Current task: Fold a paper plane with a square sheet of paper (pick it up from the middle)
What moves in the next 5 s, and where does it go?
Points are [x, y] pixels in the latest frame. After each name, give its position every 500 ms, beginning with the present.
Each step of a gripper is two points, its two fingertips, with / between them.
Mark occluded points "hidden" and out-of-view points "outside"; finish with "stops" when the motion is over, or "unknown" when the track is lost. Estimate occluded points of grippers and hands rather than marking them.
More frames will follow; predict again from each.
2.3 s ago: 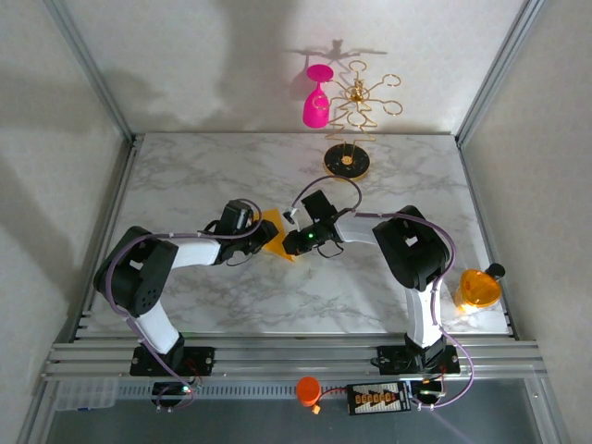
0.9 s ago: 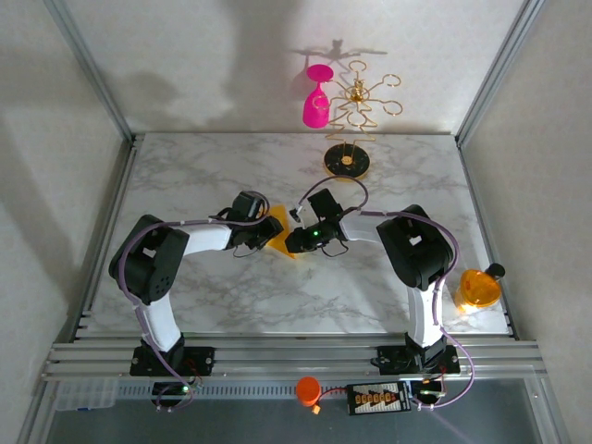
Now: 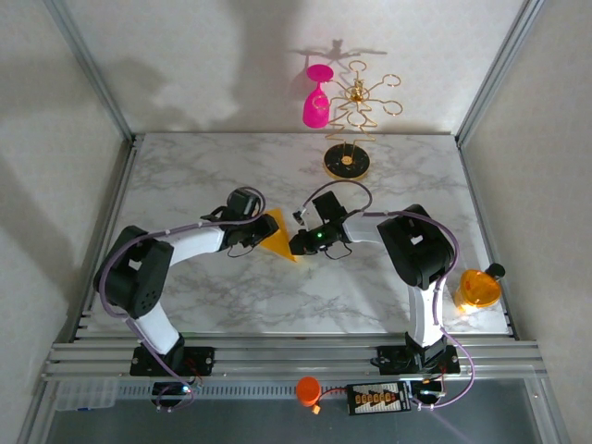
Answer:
robot's left gripper: [266, 234]/[275, 228] [275, 233]/[278, 230] [281, 231]/[283, 229] stops

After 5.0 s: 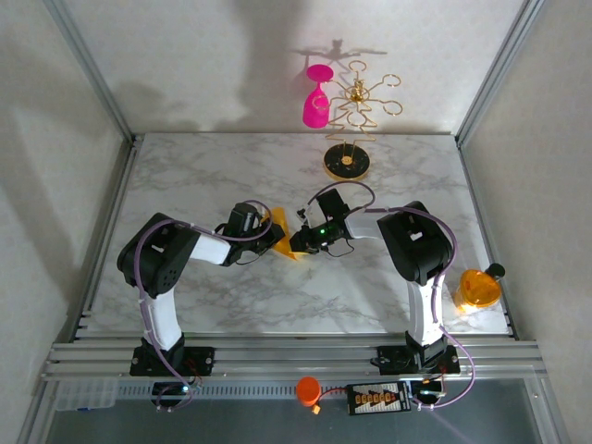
robot's right gripper: [290, 251]/[292, 252] [293, 239]/[296, 240] [288, 248]/[289, 248] [290, 252]/[291, 252] [290, 253]/[291, 253] [291, 256]/[292, 256] [291, 256]/[292, 257] [289, 252]/[289, 252] [289, 255]/[290, 255] [288, 250]/[289, 250] [288, 250]/[289, 250]

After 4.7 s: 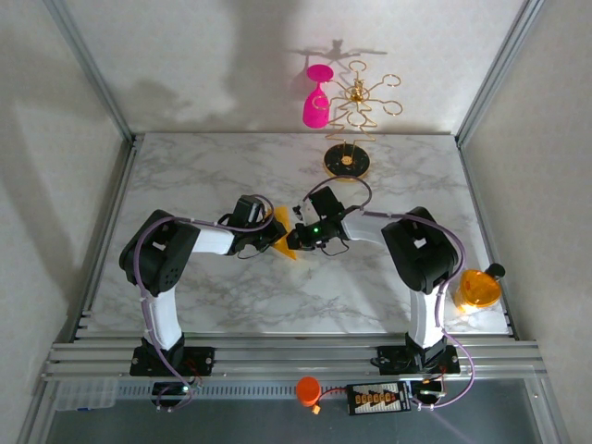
robot's right gripper: [287, 248]/[288, 248] [289, 250]/[290, 250] [293, 253]/[293, 253] [294, 255]/[295, 255] [294, 255]/[294, 255] [290, 253]/[290, 253] [301, 268]/[301, 268] [290, 246]/[290, 246] [292, 250]/[292, 250] stops

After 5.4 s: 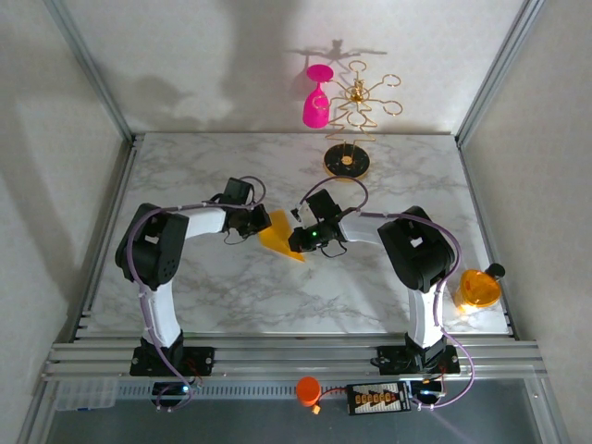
folded orange paper: [278, 234] [278, 234] [278, 234] [278, 234] [278, 234] [278, 234] [278, 234] [278, 234] [278, 234] [278, 228] [276, 215]
robot's left gripper: [267, 225]/[268, 224] [238, 207]/[239, 206] [273, 220]/[275, 219] [273, 227]/[274, 227] [273, 227]/[273, 227] [272, 227]/[273, 226] [270, 225]/[277, 220] [251, 229]/[263, 216] [247, 239]/[262, 217] [246, 234]/[263, 212] [260, 213]/[271, 197]
robot's right gripper: [292, 250]/[293, 250] [292, 249]/[292, 249] [291, 248]/[292, 248] [289, 244]/[290, 244] [289, 246]/[290, 246] [303, 263]/[303, 263] [303, 240]/[308, 240] [288, 225]/[295, 226] [283, 226]/[287, 226] [282, 226]/[282, 226] [284, 198]/[284, 198]

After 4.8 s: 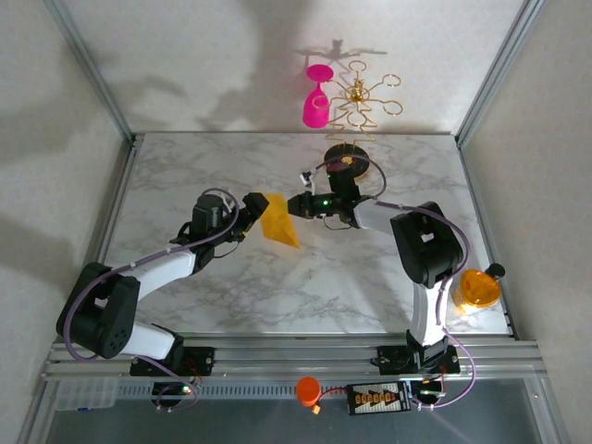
folded orange paper: [278, 219] [275, 208] [274, 206] [272, 203] [269, 203] [257, 206] [246, 208] [249, 218] [256, 226] [257, 229] [258, 231]
robot's left gripper: [253, 220]/[267, 202] [268, 205]/[274, 194] [274, 204]/[277, 198] [276, 200]/[278, 197] [274, 201]/[274, 201] [253, 190]/[253, 190] [235, 204]/[235, 204] [246, 218]/[246, 218] [253, 225]/[258, 227] [262, 228]/[271, 231] [301, 224]/[313, 225]
robot's right gripper: [283, 210]/[284, 210] [282, 198]/[282, 198] [281, 195]/[281, 196] [280, 195]/[281, 195] [291, 187]/[293, 192] [324, 175]/[342, 180] [342, 178]/[369, 187] [352, 177]/[377, 187] [348, 183]/[372, 193] [349, 183]/[373, 194] [353, 181]/[376, 194]

